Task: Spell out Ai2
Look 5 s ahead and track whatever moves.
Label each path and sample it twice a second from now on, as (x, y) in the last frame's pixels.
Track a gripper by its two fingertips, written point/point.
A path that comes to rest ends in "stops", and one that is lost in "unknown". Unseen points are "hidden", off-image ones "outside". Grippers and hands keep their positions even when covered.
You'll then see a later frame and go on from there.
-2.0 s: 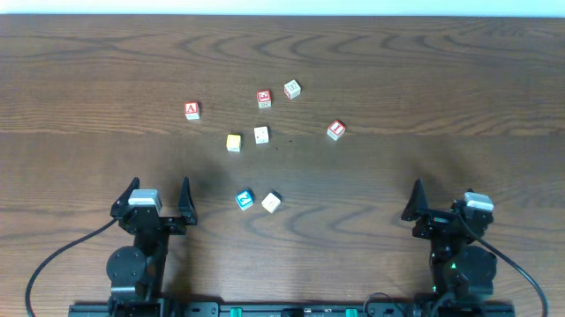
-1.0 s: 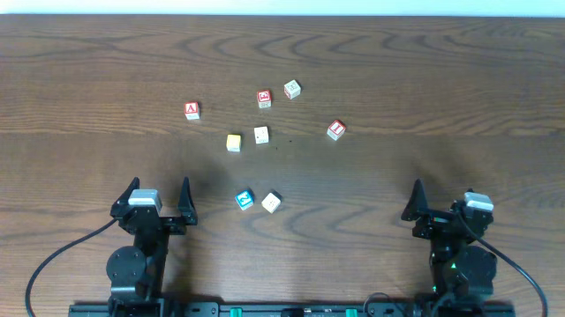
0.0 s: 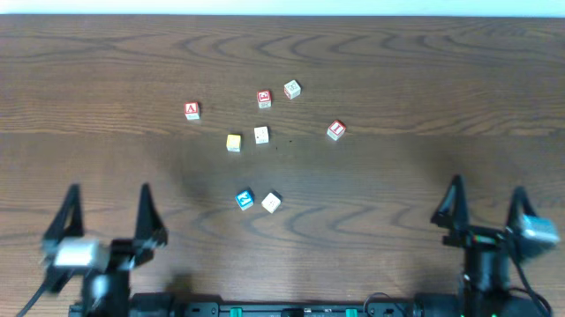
left gripper: (75, 184)/(146, 183) (29, 133)/(140, 135) (104, 111)/(172, 110) (131, 107)/(185, 104) (137, 107)/(190, 102) stops
right gripper: (458, 174)/(520, 186) (479, 138)/(557, 148) (410, 109)/(472, 124) (363, 102)/(411, 127) (334, 103)/(372, 135) (333, 111)/(363, 135) (332, 119)/(353, 136) (320, 128)/(337, 138) (292, 139)/(309, 141) (285, 138)/(302, 139) (283, 137)/(301, 138)

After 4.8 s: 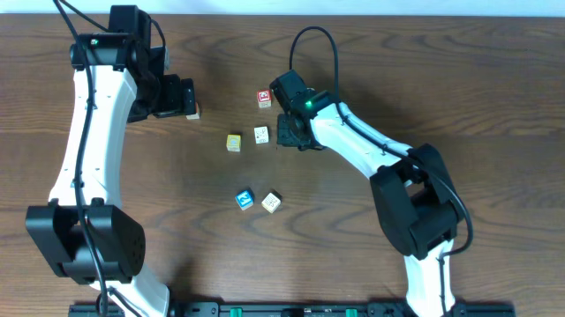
left gripper: (137, 109)/(190, 104) (136, 109)/(188, 104) (136, 109)/(188, 104) (136, 109)/(188, 104) (136, 100)/(188, 94) (137, 105)/(192, 101) (111, 93)/(189, 90) (155, 103)/(205, 100) (169, 101)/(212, 100) (172, 104)/(208, 104) (174, 104)/(202, 104)
right gripper: (284, 137)/(301, 138) (282, 137)/(301, 138) (277, 128)/(304, 129) (273, 119)/(307, 120) (287, 87)/(332, 89) (343, 60)/(414, 70) (359, 57)/(440, 68) (359, 59)/(441, 69) stops

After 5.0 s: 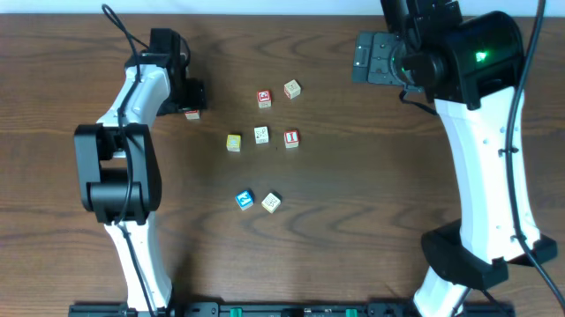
red letter A block: (192, 110) (189, 110) (195, 109) (250, 116) (280, 120) (284, 122) (281, 124) (278, 124) (274, 124) (260, 133) (242, 143)
white picture block: (261, 135) (261, 135) (261, 135) (261, 135) (261, 135) (261, 135) (261, 135) (261, 135) (261, 135) (247, 143) (229, 152)
left gripper: (174, 104)/(202, 104) (180, 108)/(198, 108) (187, 107)/(203, 107) (242, 113)/(258, 115) (272, 116)/(288, 120) (276, 119)/(292, 122) (273, 121)/(289, 123) (270, 122)/(286, 123) (266, 122)/(282, 123) (252, 130)/(268, 132) (234, 140)/(250, 142)

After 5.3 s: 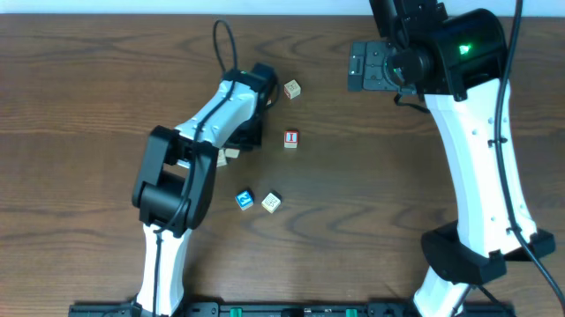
red letter A block: (233, 149) (237, 144) (251, 141) (264, 137) (270, 136) stops
left gripper: (225, 145)/(241, 148) (230, 142)/(246, 143) (243, 139)/(259, 140) (256, 135)/(273, 137) (262, 133)/(280, 135) (261, 132)/(282, 134) (260, 131)/(285, 133) (237, 120)/(279, 121) (155, 137)/(239, 139) (116, 156)/(215, 158) (114, 155)/(213, 158)
right gripper: (352, 70)/(430, 75) (352, 70)/(430, 75) (352, 70)/(430, 75) (352, 70)/(430, 75) (352, 70)/(430, 75) (352, 70)/(430, 75) (352, 70)/(430, 75) (355, 73)/(437, 79) (350, 102)/(424, 105) (334, 136)/(393, 137) (326, 145)/(371, 145)

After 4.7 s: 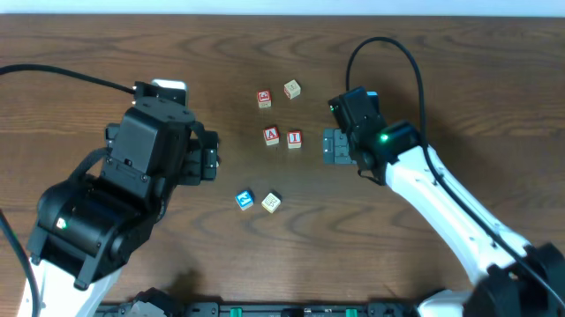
left gripper: (113, 156)/(213, 158) (115, 154)/(213, 157) (119, 151)/(216, 155) (123, 148)/(218, 153) (123, 148)/(218, 153) (123, 148)/(218, 153) (123, 148)/(218, 153) (123, 148)/(218, 153) (123, 148)/(218, 153) (123, 148)/(218, 153) (127, 145)/(220, 151)
right gripper: (327, 147)/(378, 147) (325, 143)/(365, 143) (321, 139)/(356, 141) (317, 137)/(345, 140) (308, 139)/(331, 142) (305, 139)/(327, 142) (303, 139)/(323, 142) (302, 140)/(320, 142) (301, 140)/(317, 142) (300, 140)/(316, 142) (310, 136)/(331, 140)

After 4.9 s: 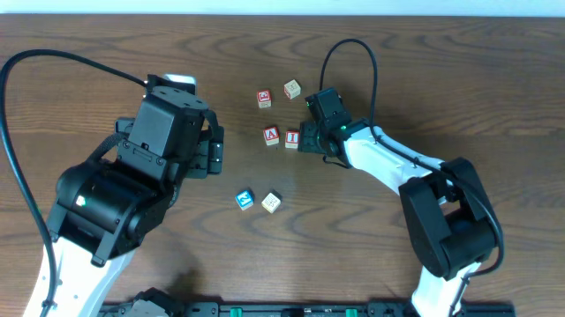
left gripper: (123, 148)/(218, 153) (144, 132)/(228, 141) (203, 125)/(258, 130) (215, 129)/(258, 128) (215, 132)/(256, 131) (216, 135)/(257, 133) (217, 137)/(257, 135) (221, 135)/(259, 134) (225, 134)/(261, 133) (228, 132)/(262, 131) (230, 133)/(264, 131)
right gripper: (300, 140)/(316, 142) (348, 119)/(393, 131) (388, 148)/(454, 165) (395, 164)/(471, 180) (396, 167)/(473, 182) stops

